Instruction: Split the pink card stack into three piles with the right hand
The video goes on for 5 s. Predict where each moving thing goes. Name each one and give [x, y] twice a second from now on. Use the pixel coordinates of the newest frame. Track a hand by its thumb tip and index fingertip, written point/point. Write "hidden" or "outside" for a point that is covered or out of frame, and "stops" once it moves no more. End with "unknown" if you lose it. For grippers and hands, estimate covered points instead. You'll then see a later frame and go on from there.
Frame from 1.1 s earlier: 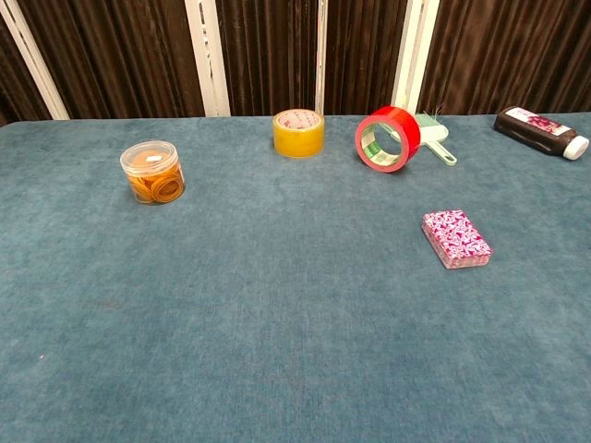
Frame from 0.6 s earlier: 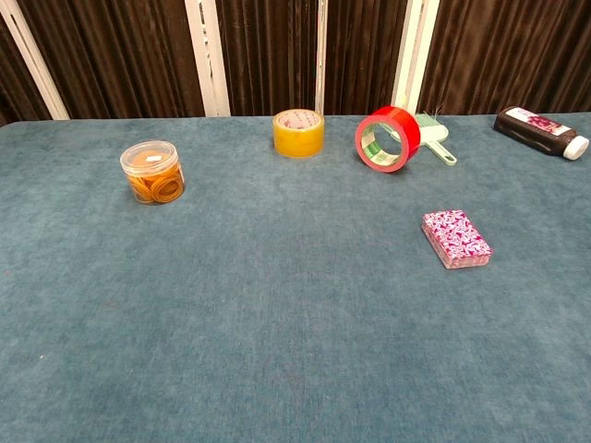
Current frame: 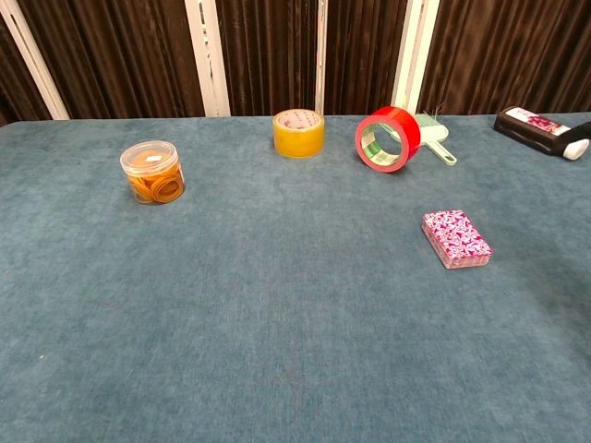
thin packet of pink cards: [457, 234] [457, 234] [457, 234] [457, 234] [457, 234] [457, 234] [456, 235] [454, 236] [472, 215] [522, 206] [532, 222]
right robot hand: [589, 234]/[557, 140] [525, 251]/[471, 168] [476, 258]/[430, 184] [470, 256]/[430, 190] [469, 257]/[434, 197] [473, 259]/[442, 206] [472, 261]/[444, 210] [469, 261]/[442, 211] [492, 238]/[464, 189] [542, 231]/[515, 183] [555, 241]/[526, 189]

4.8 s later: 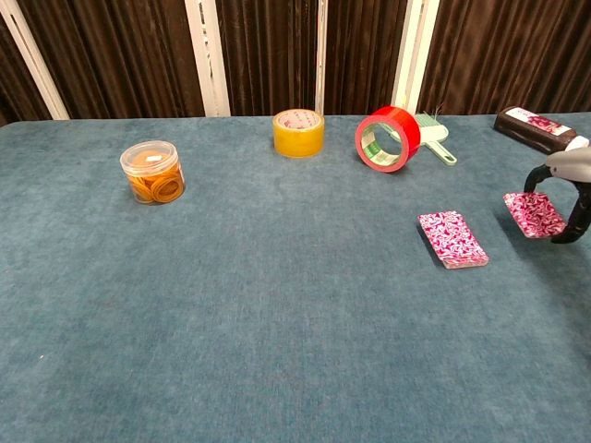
thin packet of pink cards: [535, 215] [529, 233] stops
packet of pink cards: [452, 237] [452, 237] [452, 237] [452, 237] [452, 237] [452, 237] [452, 238] [450, 235] [420, 235] [382, 255] [373, 262]
right robot hand: [554, 240]/[528, 192] [557, 243]/[522, 185] [516, 254]/[474, 192] [464, 267]/[427, 204] [473, 265]/[438, 206] [471, 265]/[438, 207] [469, 265]/[439, 211] [468, 260]/[438, 210] [440, 262]/[409, 209] [399, 281]/[368, 225] [399, 281]/[362, 214]

